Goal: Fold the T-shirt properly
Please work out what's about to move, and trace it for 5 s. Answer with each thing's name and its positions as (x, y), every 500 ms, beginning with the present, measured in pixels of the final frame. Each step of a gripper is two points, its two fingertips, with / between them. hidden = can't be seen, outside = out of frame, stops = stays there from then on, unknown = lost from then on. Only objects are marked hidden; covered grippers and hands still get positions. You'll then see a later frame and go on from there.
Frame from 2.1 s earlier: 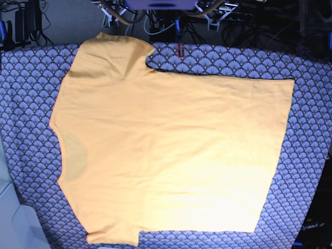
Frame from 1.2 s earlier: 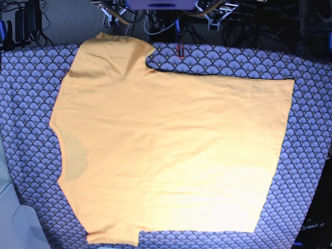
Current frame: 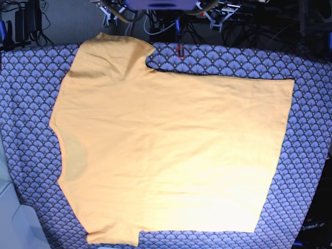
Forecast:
robot's left gripper: (211, 9)/(211, 9) outside outside outside outside (265, 12)/(265, 12) (299, 42)/(299, 42) (314, 51)/(314, 51) (322, 48)/(314, 54) stops
robot's right gripper: outside outside outside outside outside (87, 32)/(84, 32) (83, 59)/(74, 60) (85, 64)/(77, 65) (80, 62)/(73, 62) (81, 61)/(74, 61) (94, 58)/(89, 58)

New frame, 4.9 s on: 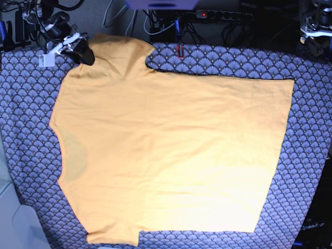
yellow T-shirt: (162, 145) (162, 145) (162, 145) (162, 145) (162, 145) (162, 145) (162, 145) (162, 145) (162, 144) (165, 139) (167, 139)
robot's left gripper: (322, 49)/(314, 55) (329, 48)/(322, 55) outside/(325, 75) (317, 80)/(310, 87) (298, 84)/(289, 90) (295, 88)/(288, 94) (294, 82)/(286, 88) (286, 84)/(282, 87) (281, 85)/(280, 86) (289, 67)/(288, 67) (294, 77)/(293, 77)
robot's right gripper: (94, 59)/(88, 59) (93, 55)/(90, 55) (90, 54)/(89, 54) (90, 54)/(89, 54) (90, 55)/(90, 55) (90, 55)/(89, 55) (90, 55)/(89, 55) (90, 55)/(89, 55) (87, 55)/(86, 55) (83, 60)/(82, 61) (79, 71)/(78, 72)

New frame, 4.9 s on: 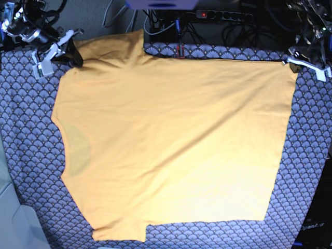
yellow T-shirt: (167, 137) (167, 147) (167, 162) (168, 164) stops
robot's left gripper: (294, 71)/(293, 71) (293, 95)/(292, 96) (300, 131)/(300, 131) (296, 154)/(296, 154) (286, 155)/(286, 155) (287, 159)/(287, 159) (288, 159)/(286, 159) (300, 150)/(279, 157) (296, 117)/(277, 125) stops
robot's right gripper: (82, 65)/(81, 65) (66, 96)/(65, 96) (61, 124)/(60, 124) (70, 143)/(69, 144) (79, 157)/(78, 157) (82, 160)/(81, 160) (84, 160)/(78, 163) (73, 161)/(64, 164) (61, 129)/(52, 131) (64, 120)/(55, 122) (67, 120)/(58, 120)

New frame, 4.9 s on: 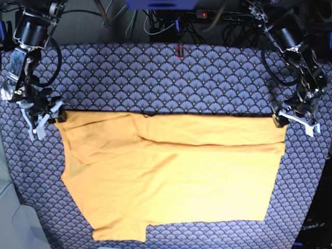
yellow T-shirt: (168, 167) (168, 167) (168, 167) (168, 167) (168, 167) (168, 167) (166, 162) (167, 153) (170, 139) (173, 127) (173, 126)
robot's left gripper: (296, 118)/(276, 125) (296, 118)/(276, 125) (289, 121)/(283, 123) (290, 119)/(276, 124) (288, 120)/(274, 126) (285, 124)/(271, 131) (277, 126)/(277, 126) (288, 115)/(287, 115) (296, 92)/(295, 92) (294, 82)/(293, 82) (299, 80)/(287, 82)
robot's right gripper: (66, 117)/(58, 118) (67, 119)/(59, 119) (64, 118)/(63, 119) (64, 118)/(63, 119) (63, 118)/(63, 118) (63, 118)/(63, 118) (61, 115)/(60, 115) (61, 97)/(60, 97) (58, 77)/(57, 78) (58, 66)/(57, 66) (61, 64)/(54, 65)

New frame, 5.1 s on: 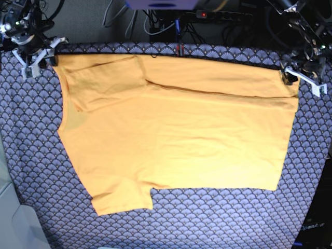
robot's left gripper: (301, 77)/(286, 82) (312, 69)/(297, 73) outside/(326, 84) (317, 154)/(299, 157) (296, 166)/(278, 168) (299, 161)/(281, 163) (297, 147)/(279, 149) (298, 147)/(280, 148) (301, 144)/(284, 147) (301, 144)/(283, 147) (295, 172)/(279, 177)
robot's right gripper: (57, 64)/(48, 66) (18, 89)/(8, 89) (39, 152)/(30, 153) (69, 171)/(59, 172) (80, 177)/(71, 176) (82, 165)/(74, 165) (82, 167)/(74, 167) (76, 167)/(67, 166) (83, 165)/(75, 165) (85, 163)/(85, 163) (87, 162)/(86, 162)

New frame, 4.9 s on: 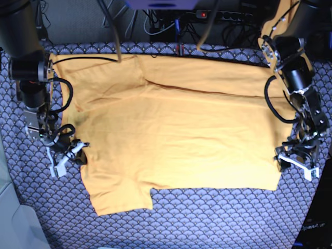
yellow T-shirt: (173, 126) (173, 126) (173, 126) (173, 126) (173, 126) (172, 125) (171, 121) (169, 112) (167, 101) (164, 96) (165, 94)
robot's left gripper: (296, 165)/(280, 170) (286, 172)/(270, 178) (292, 165)/(276, 172) (286, 161)/(270, 168) (277, 162)/(277, 163) (280, 160)/(280, 160) (287, 163)/(286, 164) (292, 149)/(291, 150) (298, 139)/(297, 139) (294, 114)/(293, 114) (304, 109)/(303, 109)
robot's right gripper: (87, 162)/(86, 162) (85, 162)/(84, 162) (82, 162)/(82, 162) (79, 161)/(79, 161) (78, 161)/(77, 161) (75, 160)/(74, 161) (86, 155)/(85, 155) (74, 140)/(74, 141) (61, 118)/(60, 119) (54, 103)/(53, 104) (54, 103)/(53, 103)

